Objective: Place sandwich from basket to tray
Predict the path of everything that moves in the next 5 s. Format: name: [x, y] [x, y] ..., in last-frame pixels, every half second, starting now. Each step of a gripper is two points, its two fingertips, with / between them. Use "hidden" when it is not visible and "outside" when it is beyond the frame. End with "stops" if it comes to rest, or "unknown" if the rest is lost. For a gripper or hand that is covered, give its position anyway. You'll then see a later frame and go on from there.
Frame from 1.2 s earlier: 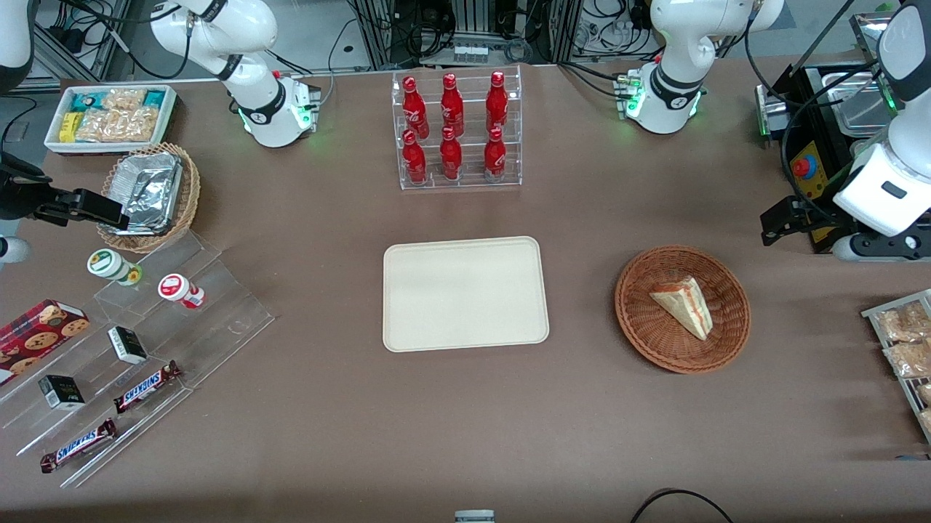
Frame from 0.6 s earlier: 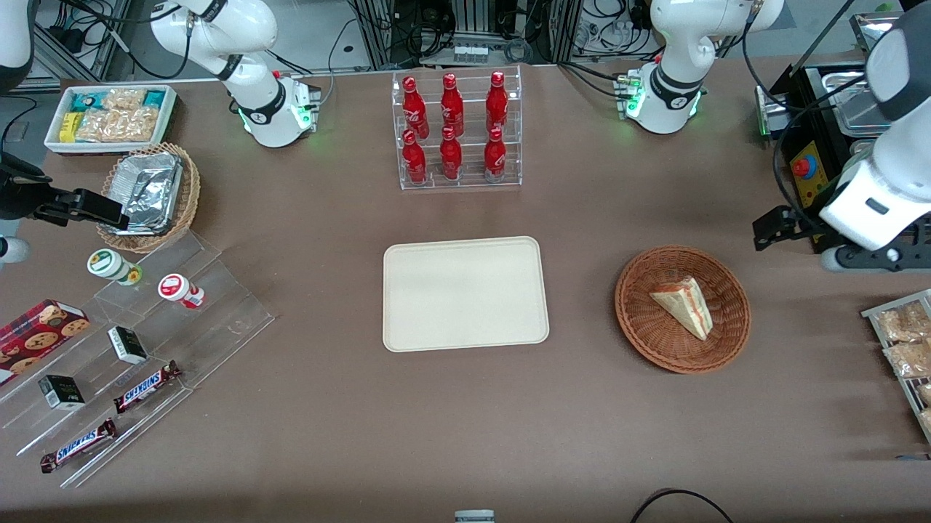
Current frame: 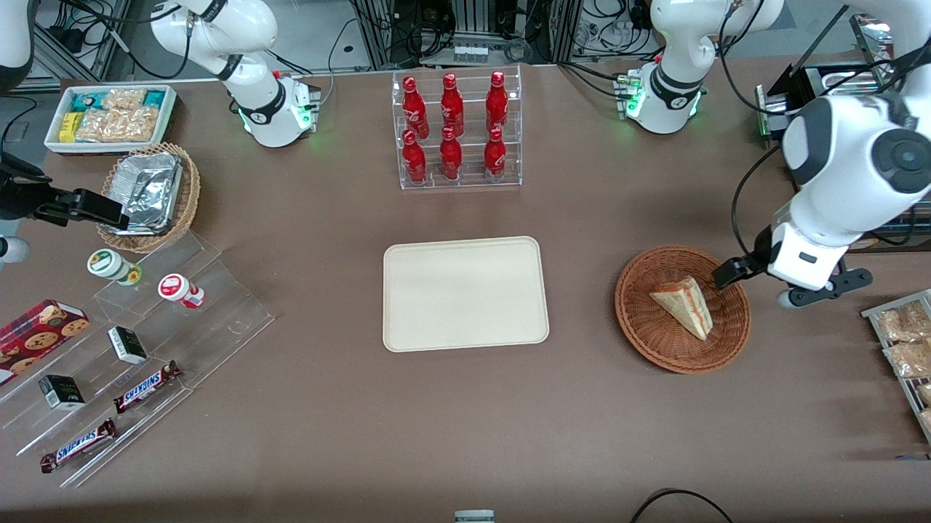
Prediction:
triangular sandwich: [685, 305] [685, 305] [685, 305] [685, 305] [681, 304] [663, 299] [644, 293] [605, 289] [541, 285] [478, 281] [463, 286]
gripper: [719, 285]/[762, 270] [699, 291]/[732, 271] [686, 295]/[717, 275] [677, 301]/[706, 281] [670, 304]/[695, 287] [682, 297]/[692, 291] [677, 277]/[685, 274] [581, 264]/[590, 262] [499, 249]/[507, 247] [466, 260]/[473, 260] [459, 271]/[466, 271]

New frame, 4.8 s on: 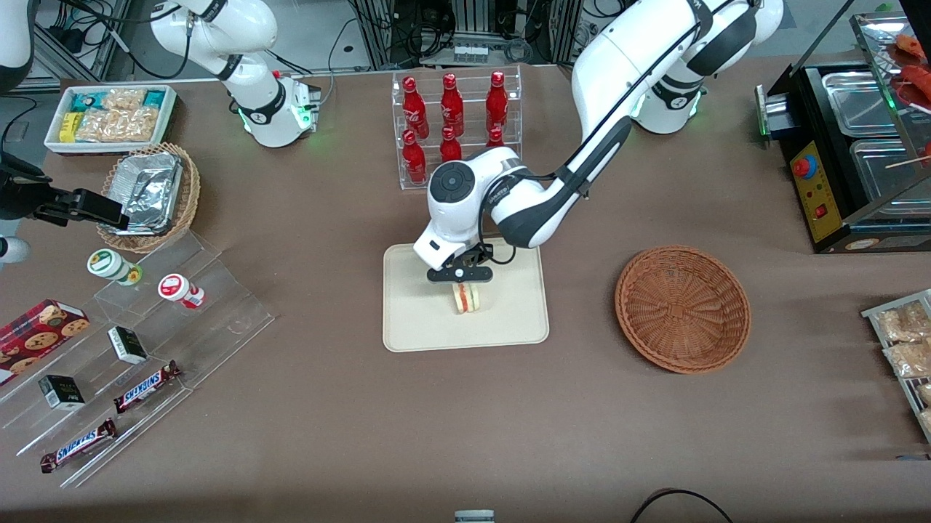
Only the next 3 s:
gripper: [460, 267]/[467, 267] [461, 273]/[468, 273] [452, 272]/[475, 272] [462, 267]/[506, 261] [569, 267]/[619, 253] [653, 251]/[708, 244] [717, 229]/[774, 227]

